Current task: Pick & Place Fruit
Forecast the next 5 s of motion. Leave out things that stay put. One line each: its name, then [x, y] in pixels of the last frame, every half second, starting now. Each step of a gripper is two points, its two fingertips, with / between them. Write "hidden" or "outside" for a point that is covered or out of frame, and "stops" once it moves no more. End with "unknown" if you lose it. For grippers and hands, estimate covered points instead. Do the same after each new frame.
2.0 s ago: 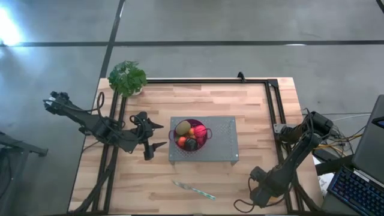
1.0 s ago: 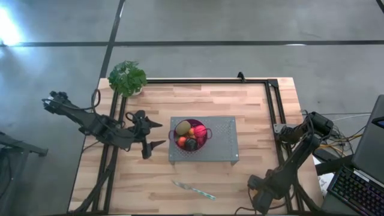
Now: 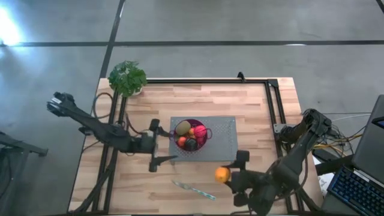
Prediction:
orange papaya: [223, 175] [218, 168] [216, 165] [215, 163] [204, 146] [195, 130] [193, 123] [195, 128] [197, 132] stops
robot's left gripper: [178, 137]/[178, 155] [198, 149]/[197, 166] [216, 161]/[214, 178] [220, 161]/[218, 175] [215, 153]/[214, 165] [193, 120]/[195, 130] [193, 111]/[196, 122] [197, 122]/[197, 132] [202, 127]/[198, 135] [202, 131]/[198, 139] [203, 127]/[197, 138]
robot's right gripper: [221, 179]/[222, 167] [215, 170]/[216, 158] [215, 169]/[216, 157] [215, 169]/[216, 157] [218, 166]/[220, 151] [238, 136]/[243, 121] [247, 113]/[252, 101] stops

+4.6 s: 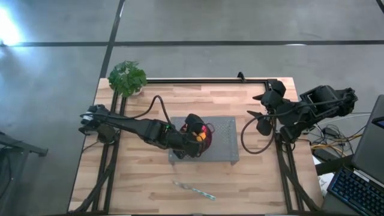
robot's left gripper: [202, 130]/[197, 139] [203, 128]/[197, 139] [194, 133]/[190, 145] [175, 147]/[173, 161] [157, 158]/[158, 173] [156, 160]/[160, 174] [156, 164]/[160, 177] [151, 168]/[155, 181] [139, 148]/[142, 164] [135, 128]/[137, 142] [139, 131]/[140, 144]
robot's right gripper: [248, 111]/[253, 99] [248, 111]/[253, 99] [247, 112]/[253, 98] [246, 119]/[249, 108] [244, 156]/[246, 144] [234, 188]/[236, 176] [221, 203]/[223, 191] [211, 200]/[212, 188] [208, 200]/[209, 190] stops

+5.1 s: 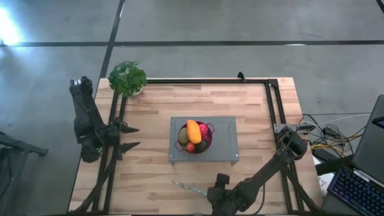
knife with teal handle: [194, 190] [194, 190] [194, 191] [197, 195] [203, 196] [219, 179] [236, 156] [229, 142] [224, 137] [220, 137] [220, 138]
robot's right gripper: [209, 200]/[210, 190] [207, 200]/[209, 190] [207, 196]/[208, 191] [209, 199]/[209, 198] [213, 201]/[213, 199] [236, 184]/[237, 182] [249, 164]/[249, 163] [239, 151]/[240, 150] [230, 150]/[231, 150] [223, 150]/[225, 150] [222, 150]/[224, 149]

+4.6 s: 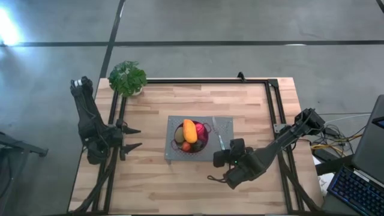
robot's left gripper: [141, 133]/[142, 144] [141, 132]/[143, 144] [142, 133]/[144, 144] [142, 133]/[144, 144] [142, 133]/[143, 144] [142, 132]/[143, 144] [140, 129]/[143, 140] [140, 130]/[141, 144] [148, 119]/[150, 134] [159, 127]/[159, 140] [156, 134]/[154, 146]
robot's right gripper: [223, 150]/[224, 150] [221, 150]/[224, 149] [229, 143]/[233, 142] [248, 116]/[248, 116] [252, 108]/[252, 108] [255, 111]/[255, 111] [260, 102]/[260, 102] stops

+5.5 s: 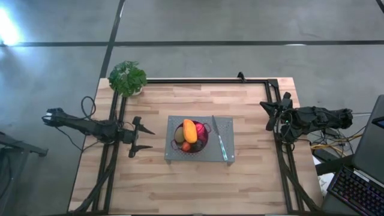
robot's right gripper: [259, 103]/[259, 103] [259, 103]/[259, 103] [249, 105]/[249, 105] [242, 112]/[242, 112] stops

